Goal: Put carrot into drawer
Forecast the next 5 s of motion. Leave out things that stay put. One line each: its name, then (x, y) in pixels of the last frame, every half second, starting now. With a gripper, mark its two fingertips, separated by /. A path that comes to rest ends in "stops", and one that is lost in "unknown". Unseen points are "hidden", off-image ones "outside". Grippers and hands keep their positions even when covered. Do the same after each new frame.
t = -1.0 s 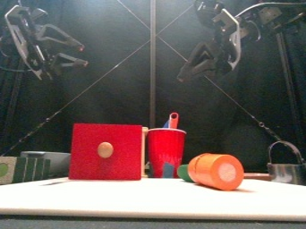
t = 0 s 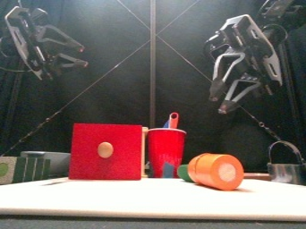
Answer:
orange toy carrot: (212, 171) (212, 171) (212, 171) (185, 142) (152, 104) (126, 109) (117, 114) (117, 117) (117, 119) (116, 121) (115, 122)
left gripper: (83, 49)/(87, 64) (82, 49)/(87, 64) (83, 51)/(87, 65) (83, 52)/(87, 66) (83, 52)/(87, 67) (82, 56)/(85, 70) (81, 56)/(85, 70) (81, 57)/(85, 71) (81, 58)/(85, 72) (81, 60)/(84, 74) (81, 61)/(84, 75)
right gripper: (213, 99)/(222, 112) (205, 122)/(236, 145) (188, 146)/(233, 166) (165, 126)/(203, 139) (141, 95)/(168, 101) (118, 101)/(137, 108) (111, 107)/(129, 114) (112, 111)/(130, 116) (111, 109)/(131, 117) (109, 106)/(132, 117) (110, 105)/(129, 116)

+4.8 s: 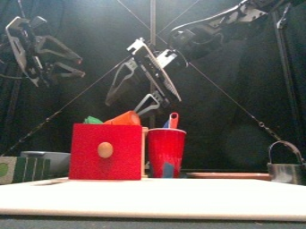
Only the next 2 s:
left gripper: (81, 61)/(84, 75) (80, 62)/(84, 76) (80, 63)/(83, 77) (80, 64)/(83, 78) (83, 69)/(84, 82)
right gripper: (107, 104)/(132, 118) (114, 108)/(123, 113) (119, 120)/(122, 122) (124, 113)/(126, 115) (140, 96)/(143, 98)

